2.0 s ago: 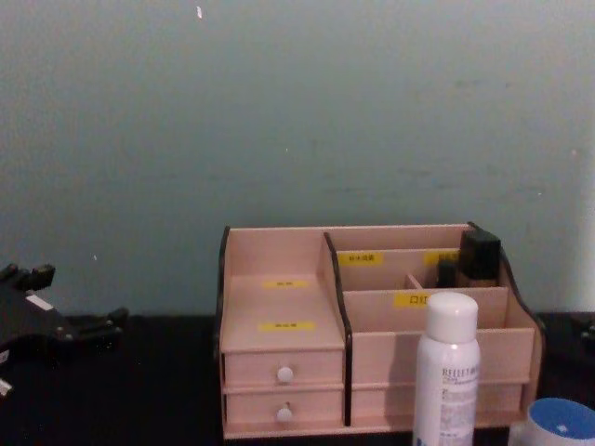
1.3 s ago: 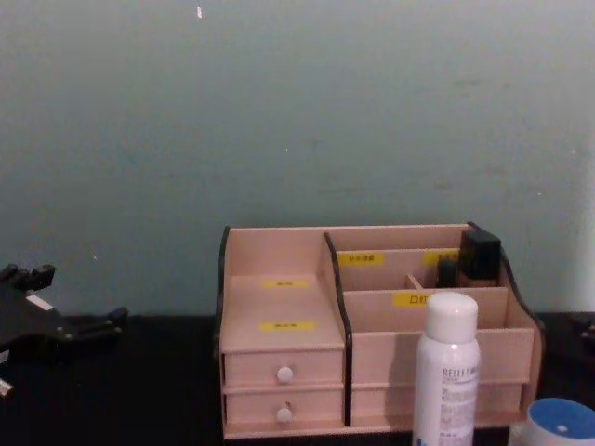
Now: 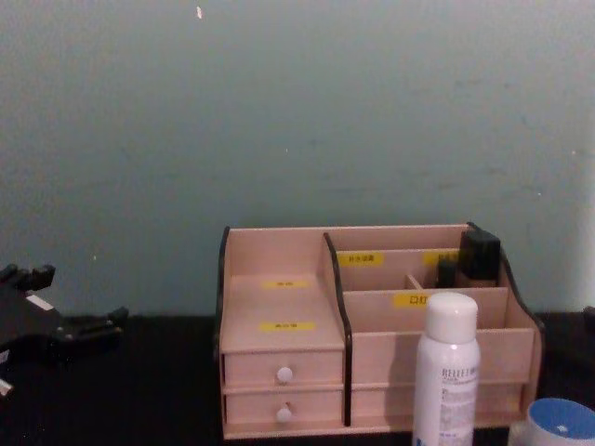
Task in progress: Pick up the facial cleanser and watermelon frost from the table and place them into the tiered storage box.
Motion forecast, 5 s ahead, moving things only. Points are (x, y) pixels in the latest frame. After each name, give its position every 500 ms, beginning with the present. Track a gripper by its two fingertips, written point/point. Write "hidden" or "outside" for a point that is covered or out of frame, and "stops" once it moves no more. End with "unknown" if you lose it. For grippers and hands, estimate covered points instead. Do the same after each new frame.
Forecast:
right gripper: (586, 318)/(593, 308) (543, 355)/(593, 327) (507, 369)/(559, 335) (470, 382)/(523, 344) (434, 396)/(488, 352) (422, 396)/(476, 355) (414, 396)/(468, 358) (410, 398)/(465, 361) (411, 397)/(465, 361) (418, 389)/(456, 365) (418, 389)/(456, 365)

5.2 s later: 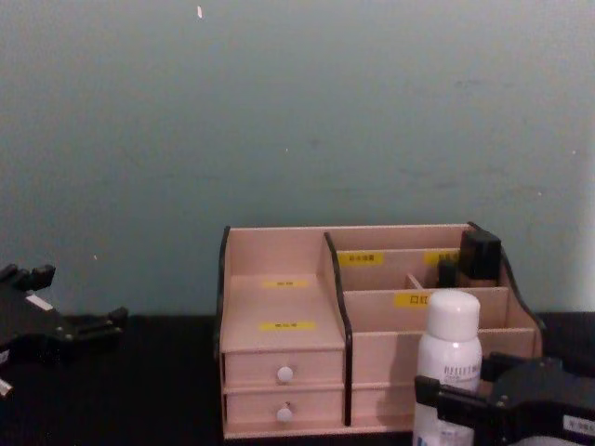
white spray bottle: (449, 387) (459, 309) (469, 231) (433, 206) (408, 204) (399, 212) (394, 222) (389, 232) (388, 249) (389, 256) (389, 256)
right gripper: (418, 388)/(456, 364) (429, 308)/(466, 290) (439, 228)/(476, 216) (405, 203)/(441, 195) (381, 201)/(416, 193) (373, 208)/(407, 200) (368, 217)/(402, 208) (363, 227)/(396, 216) (363, 244)/(396, 232) (363, 250)/(397, 238) (363, 250)/(397, 238)

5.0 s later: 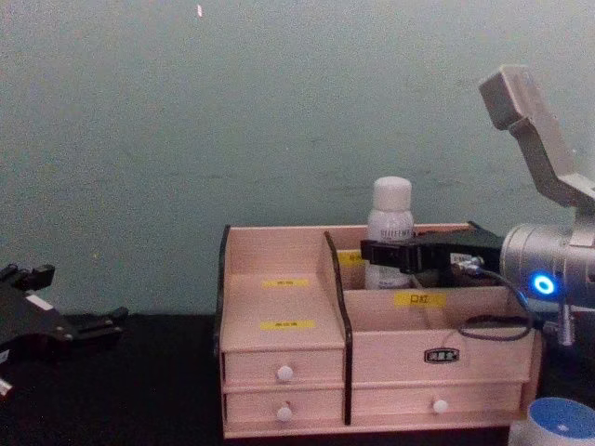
right gripper: (363, 250)/(397, 238) (358, 252)/(403, 236) (364, 240)/(417, 223) (403, 218)/(460, 201) (475, 238)/(534, 217) (550, 309)/(587, 284) (576, 379)/(593, 353) (558, 414)/(593, 381) (550, 431)/(590, 395) (543, 440)/(582, 403) (540, 442)/(578, 406)

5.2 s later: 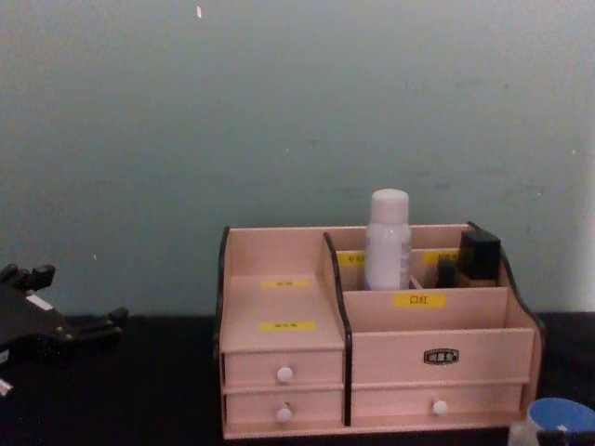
clear jar with blue and white lid: (557, 443) (557, 443) (557, 443) (557, 443) (558, 442) (557, 438) (537, 416) (481, 366) (416, 312) (359, 276) (323, 273)
right gripper: (539, 443)/(576, 408) (538, 444)/(575, 410) (538, 444)/(575, 410) (540, 443)/(574, 412) (542, 442)/(571, 415) (541, 436)/(567, 414) (524, 409)/(550, 389) (467, 353)/(495, 338) (401, 299)/(430, 284) (343, 262)/(373, 249) (307, 260)/(336, 247)

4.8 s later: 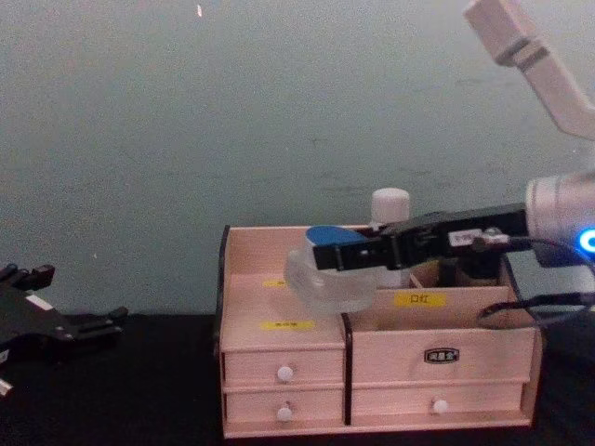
clear jar with blue and white lid: (332, 270) (310, 278) (297, 282) (294, 287) (292, 292) stops
right gripper: (316, 257)/(345, 244) (293, 263)/(322, 250) (279, 266)/(308, 254) (275, 271)/(304, 259) (271, 276)/(299, 264) (269, 278)/(299, 264) (267, 283)/(303, 260) (268, 274)/(312, 253) (291, 240)/(340, 222) (407, 219)/(460, 204) outside

